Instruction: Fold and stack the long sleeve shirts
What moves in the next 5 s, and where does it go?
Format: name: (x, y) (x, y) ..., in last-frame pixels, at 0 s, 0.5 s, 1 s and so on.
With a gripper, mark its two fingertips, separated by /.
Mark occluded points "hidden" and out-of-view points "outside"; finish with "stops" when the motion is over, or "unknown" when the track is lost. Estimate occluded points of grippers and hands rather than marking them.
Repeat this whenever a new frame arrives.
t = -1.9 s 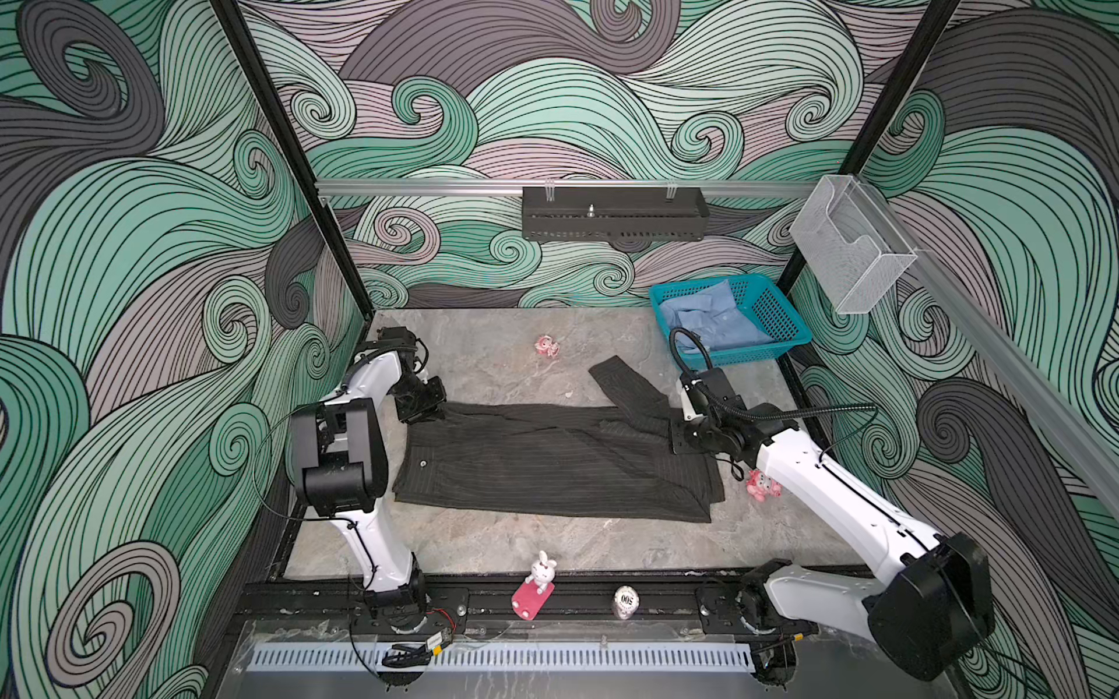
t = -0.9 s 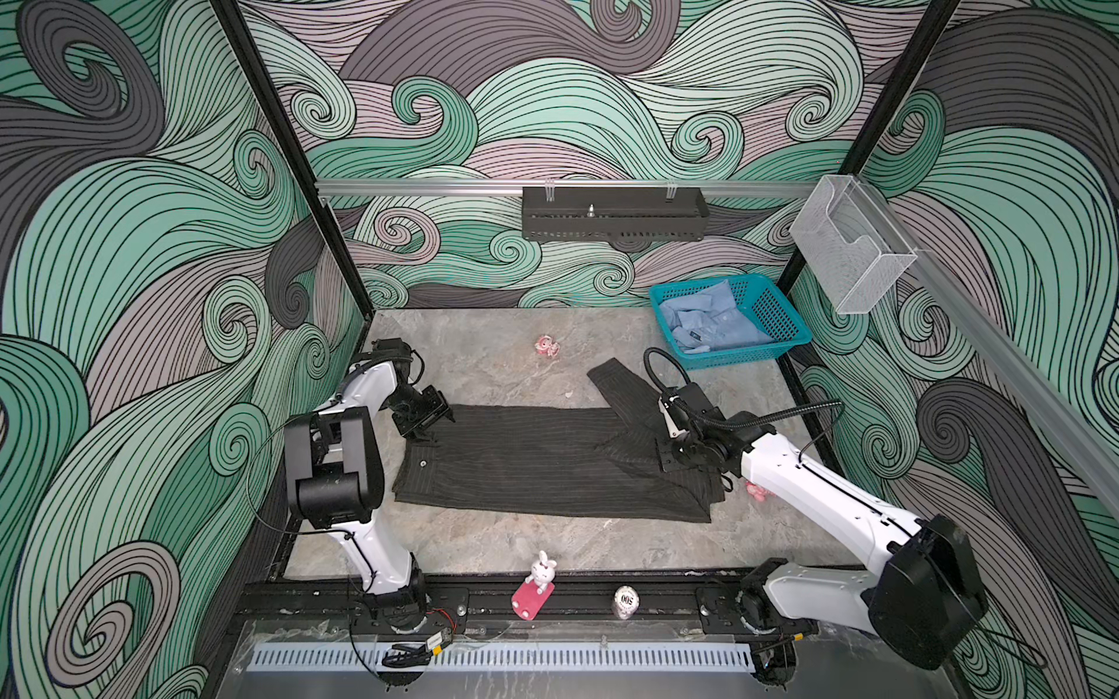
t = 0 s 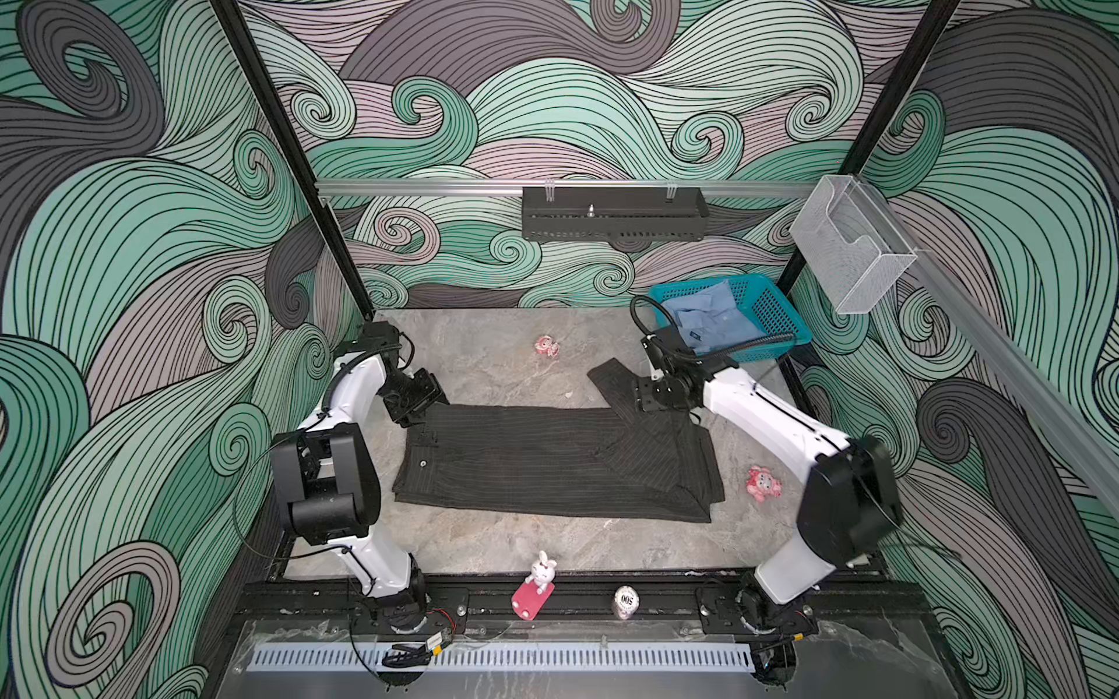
left gripper: (416, 425)/(448, 404) (418, 423)/(449, 402) (420, 416)/(449, 395) (420, 413)/(449, 392) (423, 411)/(453, 390) (426, 412)/(458, 391) (495, 445)/(527, 431) (542, 466)/(570, 458) (562, 471)/(582, 467) (552, 451)/(564, 445) (540, 434)/(545, 427)
right gripper: (636, 411)/(635, 386) (620, 383)/(618, 365) (619, 376)/(616, 365) (635, 363)/(632, 354) (538, 422)/(535, 415) (540, 474)/(538, 465) (623, 469)/(623, 451) (668, 467)/(668, 444) (674, 468)/(674, 445) (668, 450)/(668, 428) (661, 431)/(662, 410)

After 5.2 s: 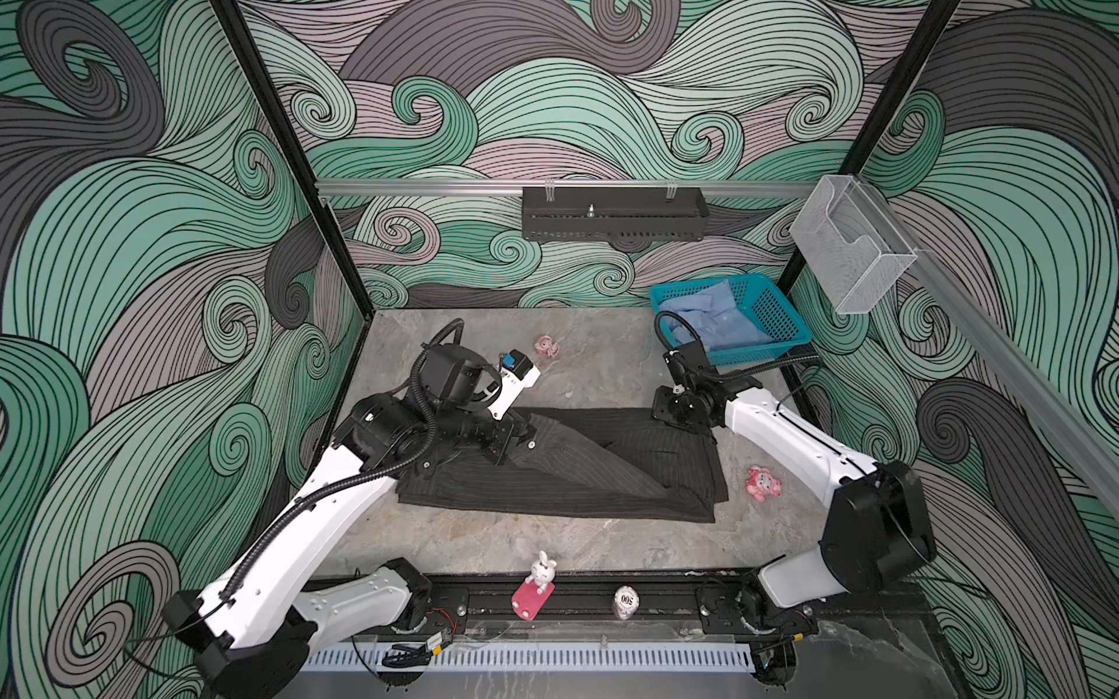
left gripper: (528, 437)/(533, 430) (513, 434)/(518, 426) (489, 413)/(492, 403) (453, 404)/(456, 395) (442, 399)/(448, 393) (441, 395)/(448, 389) (483, 404)/(487, 397) (493, 414)/(497, 407) (431, 414)/(438, 409) (421, 413)/(430, 409) (415, 416)/(432, 409)
right gripper: (656, 418)/(659, 402) (649, 421)/(659, 416) (653, 424)/(667, 426) (660, 424)/(674, 428) stops

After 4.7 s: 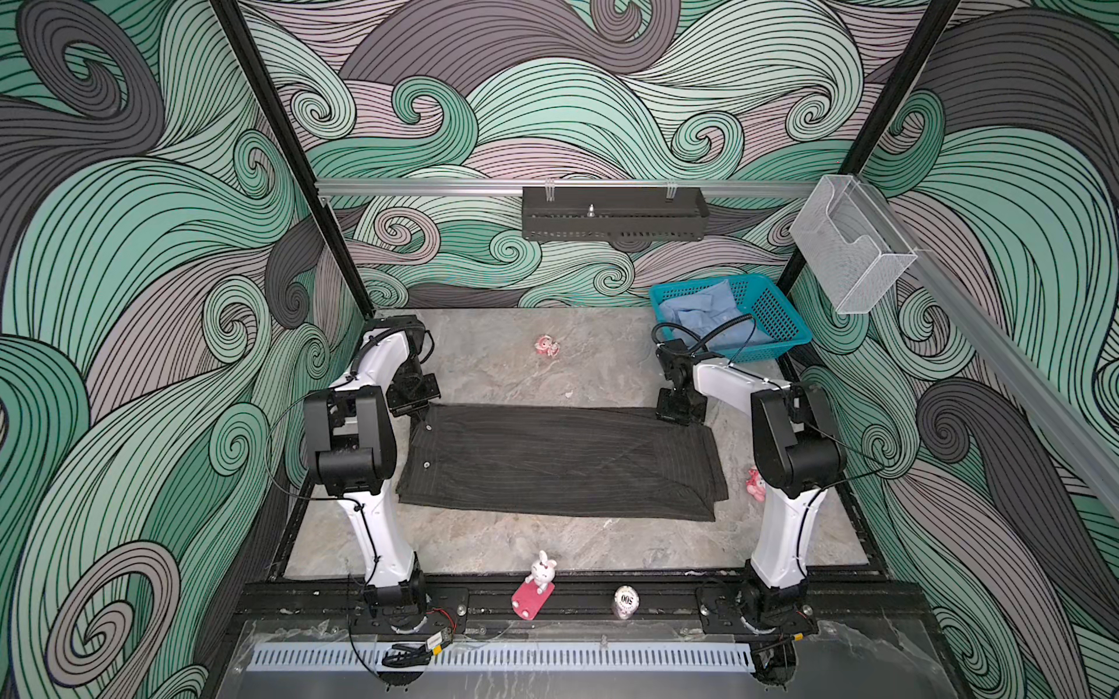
dark pinstriped long sleeve shirt: (561, 461) (561, 461) (561, 461) (560, 463) (549, 461) (541, 454) (541, 451) (540, 450) (545, 445) (569, 435) (578, 432)
left gripper: (421, 412)/(430, 409) (411, 418)/(434, 409) (434, 435)/(459, 427) (448, 462)/(473, 452) (452, 491)/(477, 479) (467, 490)/(492, 478) (468, 464)/(495, 454) (461, 445)/(490, 438) (476, 475)/(500, 471) (517, 478)/(538, 473) (535, 487)/(558, 479)
right gripper: (661, 418)/(675, 423) (661, 418)/(678, 423) (665, 448)/(689, 457) (659, 456)/(685, 469) (634, 418)/(658, 431) (616, 381)/(641, 390) (622, 391)/(651, 402) (632, 412)/(664, 425) (617, 382)/(644, 393) (605, 358)/(629, 368) (593, 350)/(618, 361)

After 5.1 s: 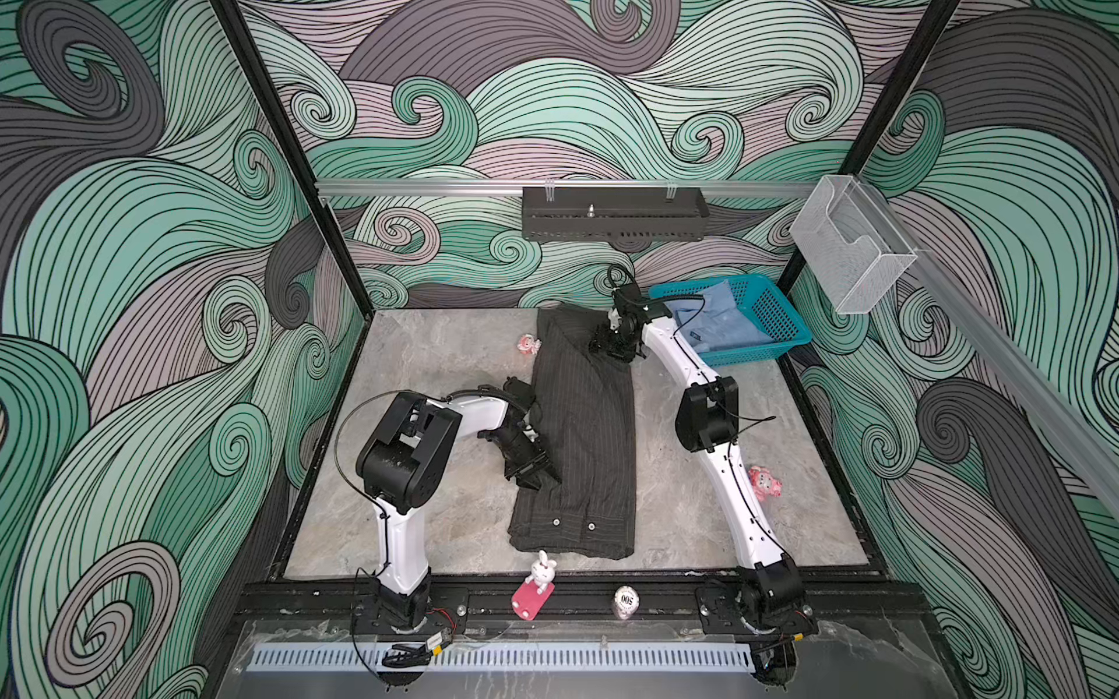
dark pinstriped long sleeve shirt: (579, 432) (579, 432) (579, 432) (579, 432) (580, 432) (581, 433) (584, 432) (584, 410) (585, 398) (586, 390) (586, 387)
left gripper: (537, 489)/(561, 481) (523, 460)/(556, 446) (495, 521)/(525, 505) (511, 545)/(534, 528) (530, 539)/(542, 531) (533, 543)/(542, 536) (541, 519)/(549, 512) (546, 466)/(553, 461) (548, 429)/(555, 424) (549, 404)/(556, 398) (546, 392)/(553, 387)
right gripper: (591, 349)/(615, 360) (612, 337)/(615, 315) (636, 439)/(643, 412) (633, 521)/(647, 494) (608, 524)/(616, 514) (613, 531)/(619, 522) (615, 518)/(621, 511) (609, 468)/(614, 461) (619, 431)/(622, 424) (620, 403)/(624, 396) (620, 390)/(624, 383)

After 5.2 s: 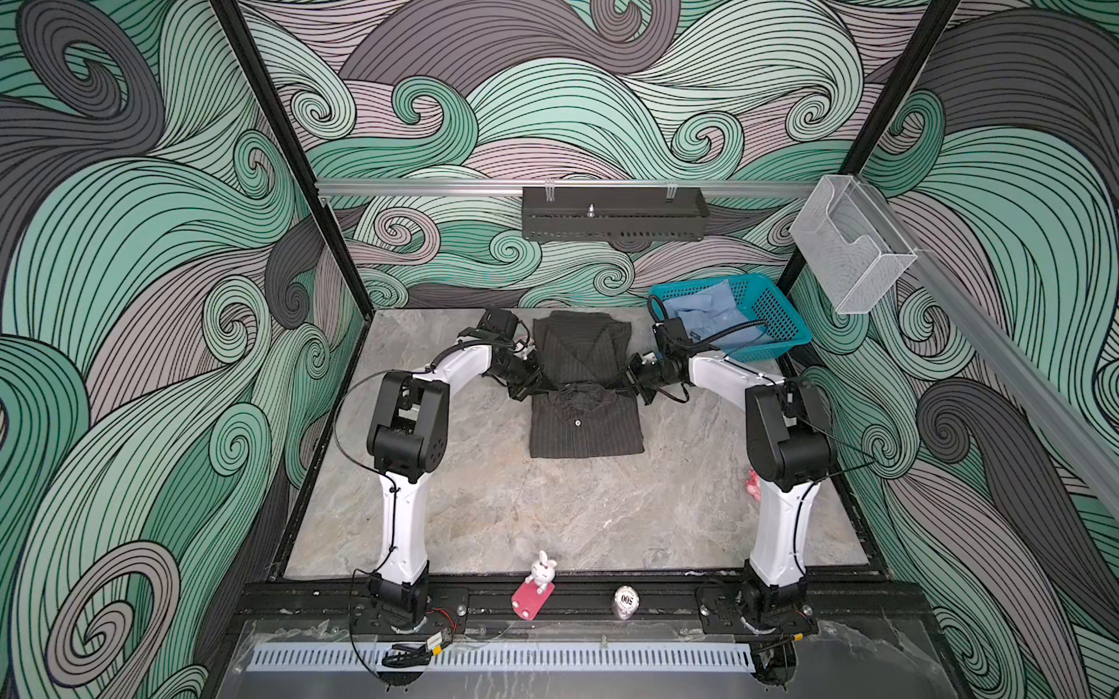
dark pinstriped long sleeve shirt: (586, 386) (586, 385) (586, 384) (586, 384) (586, 384) (586, 384) (583, 388) (577, 393) (572, 398) (560, 405) (559, 405)
left gripper: (544, 390)/(551, 384) (545, 388)/(552, 383) (540, 388)/(550, 380) (532, 412)/(554, 400) (548, 391)/(565, 385) (550, 372)/(564, 365) (542, 391)/(557, 384) (531, 416)/(548, 409) (520, 440)/(539, 433) (505, 434)/(529, 424) (526, 449)/(546, 440)
right gripper: (621, 386)/(624, 379) (621, 387)/(624, 380) (625, 388)/(625, 377) (635, 397)/(619, 374) (632, 396)/(623, 380) (624, 392)/(616, 381) (622, 402)/(612, 394) (624, 415)/(612, 408) (626, 427)/(612, 422) (618, 395)/(600, 390) (608, 381)/(591, 377)

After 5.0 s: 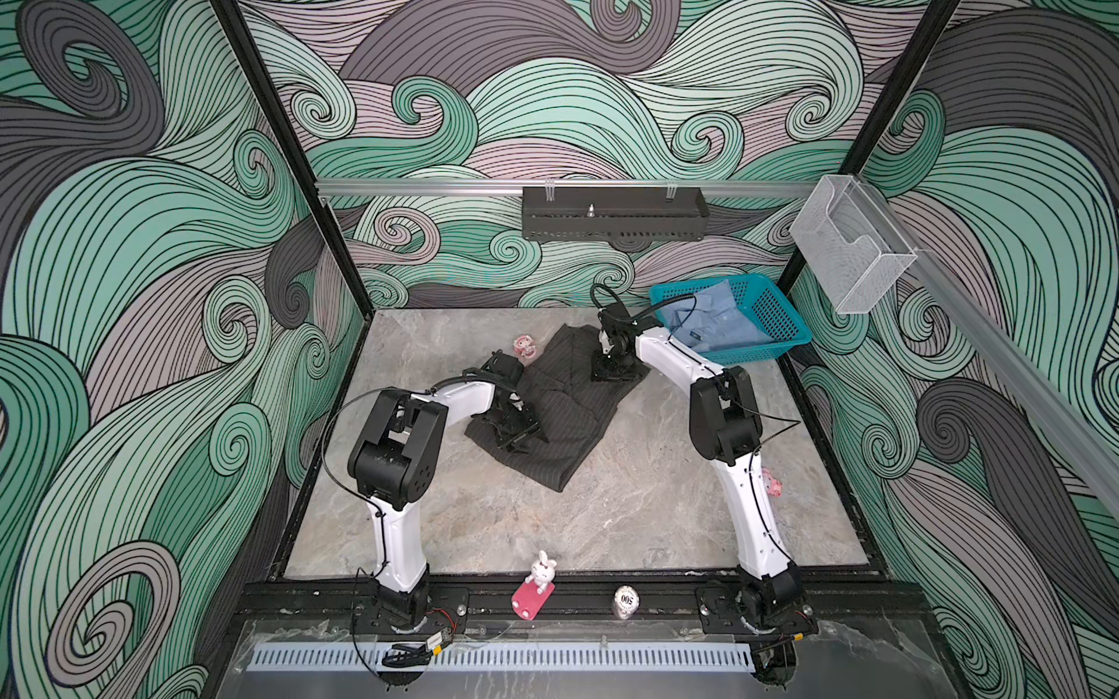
dark pinstriped long sleeve shirt: (559, 405) (567, 420) (575, 432) (575, 432) (575, 432) (573, 433) (573, 433) (573, 433) (572, 432) (558, 433) (556, 433)
left gripper: (526, 449)/(546, 440) (502, 453)/(524, 445) (494, 451)/(521, 444) (497, 469)/(525, 460) (506, 483)/(527, 476) (485, 491)/(507, 483) (480, 467)/(504, 454) (479, 463)/(500, 452) (481, 457)/(496, 451) (458, 440)/(474, 439) (456, 440)/(472, 439)
right gripper: (608, 381)/(591, 377) (625, 426)/(608, 424) (635, 445)/(613, 444) (632, 443)/(611, 443) (635, 447)/(614, 448) (635, 447)/(614, 449) (635, 445)/(614, 446) (633, 438)/(612, 437) (630, 428)/(609, 425) (621, 425)/(600, 421) (566, 409)/(544, 405)

